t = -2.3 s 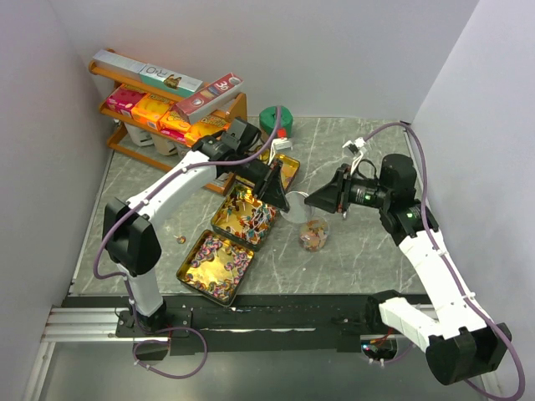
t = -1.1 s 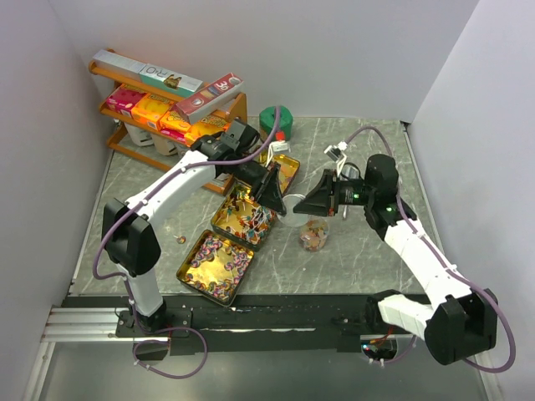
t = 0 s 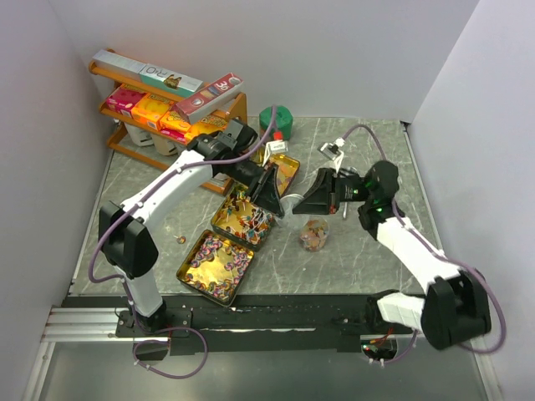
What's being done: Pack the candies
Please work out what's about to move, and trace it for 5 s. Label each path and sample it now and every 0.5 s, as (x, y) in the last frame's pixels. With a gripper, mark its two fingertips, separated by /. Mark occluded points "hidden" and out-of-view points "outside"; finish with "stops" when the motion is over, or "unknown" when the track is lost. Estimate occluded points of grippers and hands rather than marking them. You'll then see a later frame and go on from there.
clear candy jar: (313, 235) (313, 235) (313, 235) (312, 235) (311, 235) (306, 234) (301, 234) (299, 232) (298, 231) (296, 228) (295, 227)
round silver lid: (292, 211) (300, 214) (307, 217) (309, 219) (311, 220) (307, 221) (303, 222) (300, 221) (299, 219) (297, 217) (296, 213)
robot's left gripper: (285, 215)/(284, 216) (294, 207)/(294, 207) (300, 220)/(301, 220) (306, 224)/(307, 224) (303, 225)/(307, 225) (302, 222)/(309, 224) (298, 223)/(308, 225) (295, 218)/(306, 222) (293, 216)/(305, 221) (291, 206)/(306, 213) (283, 201)/(297, 209)
robot's right gripper: (291, 209)/(291, 208) (300, 200)/(311, 195) (321, 211)/(335, 212) (325, 220)/(339, 223) (324, 223)/(338, 226) (322, 220)/(335, 223) (318, 218)/(330, 221) (313, 217)/(325, 220) (311, 217)/(322, 220) (309, 216)/(320, 219) (307, 216)/(318, 218)

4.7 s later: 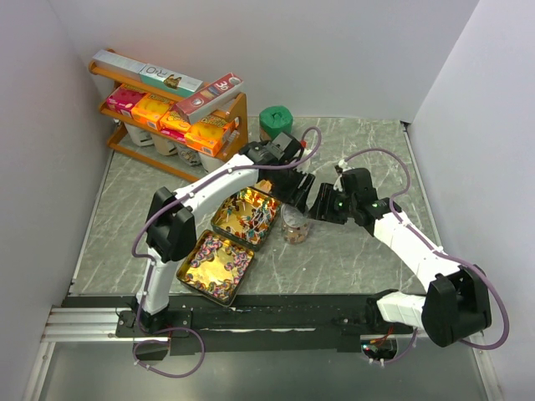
robot's left gripper: (290, 205)/(304, 212) (282, 204)/(293, 210) (286, 207)/(292, 210) (284, 207)/(292, 210) (287, 209)/(291, 212) (286, 211)/(289, 212) (281, 212)/(289, 217) (281, 216)/(290, 221) (283, 223)/(293, 229) (277, 231)/(291, 236) (280, 237)/(299, 238)
robot's right gripper: (308, 215)/(319, 217) (306, 216)/(317, 218) (305, 215)/(313, 217) (307, 220)/(310, 221) (308, 225)/(310, 226) (306, 223)/(314, 224) (306, 222)/(308, 222) (305, 225)/(310, 226) (304, 231)/(312, 233) stops

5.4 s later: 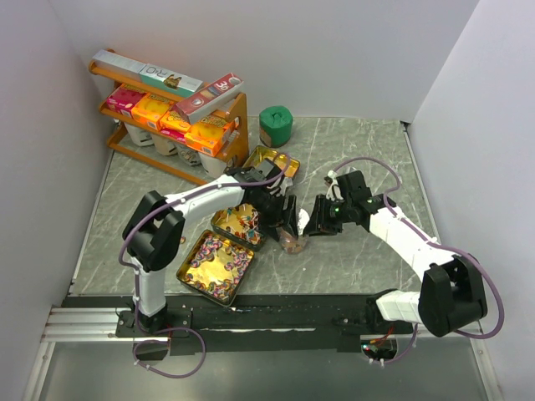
round silver lid: (298, 221) (296, 212) (295, 204) (295, 205) (293, 206) (296, 207) (305, 212) (316, 220) stops
robot's left gripper: (279, 240)/(297, 237) (279, 230)/(295, 227) (271, 228)/(289, 226) (266, 208)/(284, 206) (270, 198)/(287, 198) (285, 190)/(297, 190) (294, 204)/(304, 206) (304, 212)/(311, 214) (301, 210)/(308, 212) (300, 210)/(306, 211) (295, 208)/(304, 209)
robot's right gripper: (304, 232)/(308, 233) (305, 235)/(310, 236) (313, 203)/(324, 205) (301, 194)/(304, 194) (301, 206)/(301, 206) (307, 206)/(307, 206) (319, 214)/(319, 214) (322, 214)/(322, 214) (316, 217)/(316, 217) (313, 222)/(313, 222) (312, 223)/(312, 223)

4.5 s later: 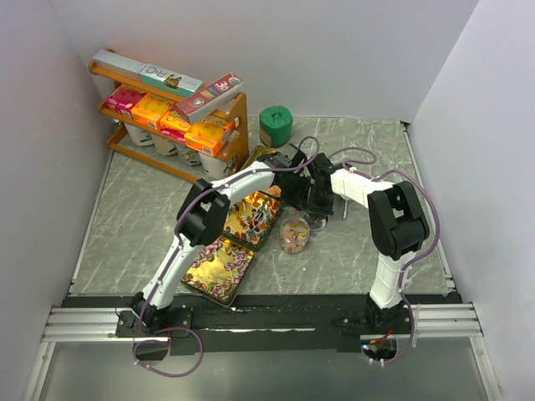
round silver lid: (314, 221) (314, 221) (317, 221) (318, 221) (322, 218) (328, 210) (333, 202) (324, 206) (303, 219) (299, 227) (299, 228)
robot's left gripper: (300, 210)/(306, 211) (295, 208)/(304, 209) (286, 183)/(299, 184) (272, 171)/(286, 172) (268, 173)/(282, 173) (267, 174)/(282, 174) (266, 175)/(282, 175) (267, 171)/(286, 173) (260, 183)/(279, 190) (265, 193)/(285, 201) (266, 194)/(286, 202)
robot's right gripper: (313, 222)/(313, 222) (312, 223)/(312, 223) (313, 214)/(316, 215) (300, 217)/(303, 217) (304, 213)/(308, 213) (309, 216)/(313, 216) (309, 217)/(309, 217) (307, 188)/(307, 188) (299, 211)/(299, 211) (300, 221)/(300, 221) (304, 218)/(305, 220)

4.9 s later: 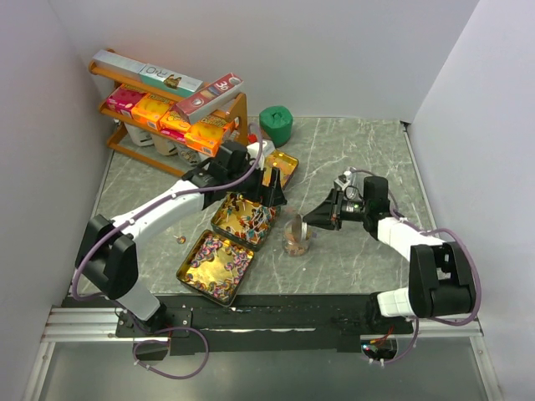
clear candy jar: (297, 238) (294, 240) (294, 240) (294, 240) (294, 240) (293, 241) (291, 244) (289, 247) (288, 250) stops
round silver lid: (299, 228) (297, 230) (296, 229) (296, 229) (295, 232) (294, 233) (292, 236) (290, 238) (288, 241) stops
robot's left gripper: (266, 194)/(286, 202) (270, 199)/(290, 207) (273, 212)/(295, 218) (274, 221)/(293, 225) (274, 227)/(292, 229) (278, 229)/(290, 230) (277, 232)/(291, 233) (268, 237)/(287, 238) (262, 239)/(286, 238) (266, 248)/(289, 245) (268, 252)/(291, 247)
robot's right gripper: (304, 219)/(304, 220) (311, 222)/(313, 225) (313, 224)/(315, 227) (309, 230)/(312, 233) (308, 233)/(311, 235) (306, 235)/(309, 236) (301, 242)/(312, 244) (298, 244)/(310, 247) (297, 243)/(308, 245) stops

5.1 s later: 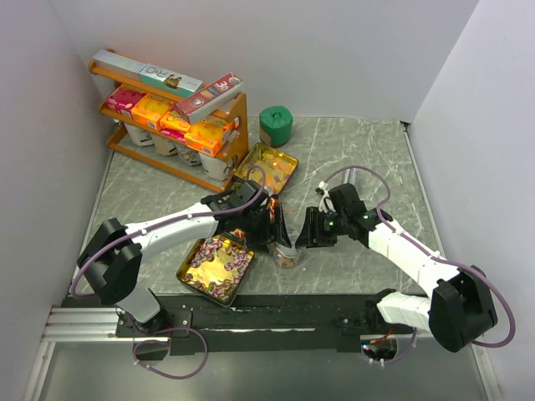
robot's left gripper: (269, 251)/(290, 246) (278, 248)/(284, 246) (278, 248)/(284, 246) (277, 248)/(283, 246) (276, 247)/(284, 246) (277, 247)/(284, 245) stops

